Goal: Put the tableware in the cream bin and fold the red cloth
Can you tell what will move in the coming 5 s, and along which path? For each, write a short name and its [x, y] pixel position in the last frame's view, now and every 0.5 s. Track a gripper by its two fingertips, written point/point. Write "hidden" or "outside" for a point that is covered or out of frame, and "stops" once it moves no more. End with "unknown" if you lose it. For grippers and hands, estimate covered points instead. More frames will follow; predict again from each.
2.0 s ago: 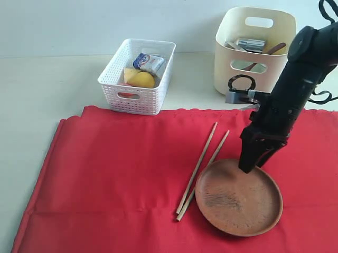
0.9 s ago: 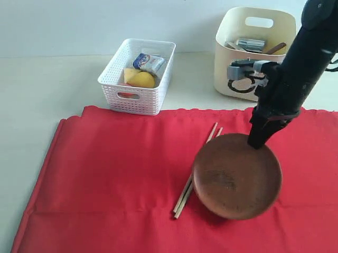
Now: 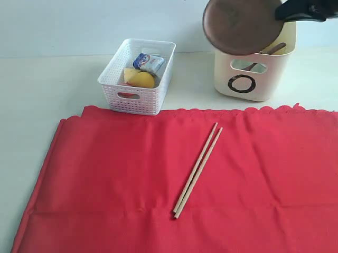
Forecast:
brown round plate: [243, 22] [274, 28] [272, 33] [265, 42] [257, 52] hidden hidden hidden [254, 55] stops
wooden chopstick: [195, 168] [195, 168] [195, 168] [195, 168] [195, 168] [195, 168] [195, 168] [195, 168] [194, 167] [211, 180] [213, 182]
wooden chopstick: [199, 173] [199, 173] [199, 173] [199, 173] [199, 173] [199, 173] [199, 173] [199, 173] [198, 171] [219, 181] [220, 182]
robot's right gripper: [279, 14]/[282, 16] [301, 32]/[304, 35] [300, 35]/[304, 38] [293, 34]/[305, 44] [287, 9]/[299, 15] [220, 55]/[227, 50] [198, 145]/[197, 126] [190, 204]/[178, 172] [193, 195]/[183, 172] [194, 194]/[190, 184] [193, 193]/[191, 185]

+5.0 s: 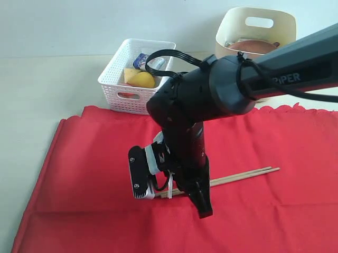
wooden chopstick: [213, 182] [215, 137] [226, 49] [248, 13] [262, 1] [255, 21] [256, 28] [257, 36] stops
wooden chopstick: [220, 182] [222, 140] [231, 55] [250, 15] [264, 2] [256, 23] [259, 30] [262, 37] stops
robot's right gripper: [193, 193]/[191, 185] [195, 150]/[194, 143] [209, 35]/[213, 28] outside outside outside outside outside outside [301, 44]/[301, 44] [275, 42]/[275, 42]

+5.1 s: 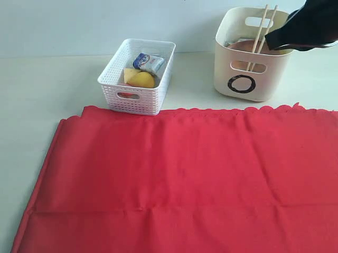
red cloth: [189, 183] [189, 183] [189, 183] [189, 183] [190, 183] [192, 183] [193, 183] [167, 182] [182, 187] [208, 181] [252, 180]
white perforated basket of food: [138, 77] [138, 77] [138, 77] [138, 77] [138, 77] [138, 77] [138, 77] [126, 80] stops
robot's left gripper: outside outside [19, 166]/[52, 159] [50, 173]/[83, 174] [67, 172]/[96, 180] [75, 171]/[104, 184] [77, 175]/[78, 175] [37, 150]/[39, 151] [103, 141]/[104, 142] [215, 149]/[217, 151] [301, 145]/[303, 147]
robot's right gripper: [272, 43]/[273, 42] [217, 85]/[217, 85] [201, 127]/[201, 126] [201, 126]/[201, 126] [201, 126]/[201, 126] [201, 126]/[201, 126] [179, 160]/[179, 160] [149, 229]/[149, 229] [178, 123]/[178, 123] [261, 28]/[261, 28] outside

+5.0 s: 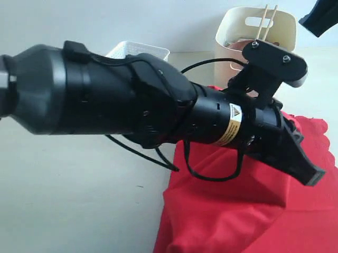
red cloth: [252, 180] [260, 180] [264, 180] [264, 180] [264, 180] [264, 180] [266, 179] [271, 179] [291, 184] [306, 183] [302, 160]
robot's left gripper: [301, 145]/[303, 147] [310, 119]/outside [318, 100]/outside [249, 96]/[250, 97] [136, 74]/[137, 74] [125, 73]/[126, 74] [125, 73]/[126, 74] [128, 79]/[128, 79] [124, 76]/[125, 77] [119, 72]/[120, 73] [118, 72]/[119, 72]
robot's right gripper: outside outside outside outside [230, 182]/[230, 182] [230, 226]/[230, 226] [316, 165]/[316, 165] [315, 144]/[315, 144] [269, 168]/[269, 168] outside [334, 136]/[334, 136]

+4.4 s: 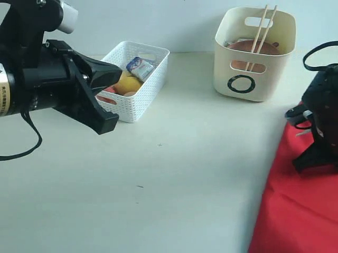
brown round plate: [254, 55] [252, 55] [251, 54] [250, 54] [249, 54] [227, 52] [205, 54] stops
wooden chopstick: [258, 38] [256, 38] [254, 38] [253, 37] [252, 37] [232, 37] [207, 38] stops
wooden chopstick: [264, 39] [262, 39] [261, 39] [260, 38] [259, 38] [238, 38] [211, 38] stops
red cloth: [306, 188] [303, 165] [300, 142] [298, 133] [304, 109] [299, 100] [295, 98] [294, 97] [292, 94] stops
cream bin with black circle: [255, 54] [253, 54] [252, 53] [251, 53] [250, 52] [227, 51] [205, 53] stops
robot's left gripper: [121, 74]/[122, 74] [118, 71]/[119, 72] [118, 73]/[119, 73] [118, 73]/[119, 73] [118, 73]/[119, 74] [121, 76]/[122, 76] [121, 76]/[122, 76] [120, 78]/[121, 78] [120, 77]/[120, 78] [21, 50]/[21, 50] [10, 65]/[11, 65]
robot's right gripper: outside outside [317, 98]/[317, 98] [335, 111]/[335, 111] [317, 82]/[317, 82] [274, 64]/[274, 64] [283, 45]/[283, 45] [310, 74]/[310, 74] [283, 67]/[283, 67] outside outside

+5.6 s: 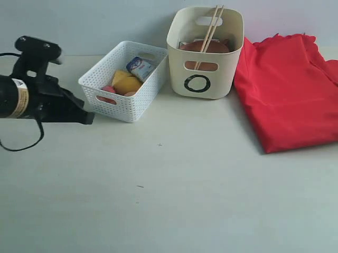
white perforated basket of food: [126, 81] [131, 76] [134, 71] stops
robot's left gripper: [85, 106]/[85, 107] [164, 105]/[164, 105] [178, 81]/[178, 81] [120, 47]/[120, 47] outside outside outside outside outside stops
robot's right gripper: outside [329, 77]/[330, 77] [322, 78]/[322, 78] [320, 78]/[321, 78] [321, 78]/[321, 78] [321, 78]/[321, 78] [321, 78]/[321, 78] [321, 78]/[321, 78] [321, 78]/[321, 78] [321, 78]/[321, 78] [310, 90]/[310, 90]

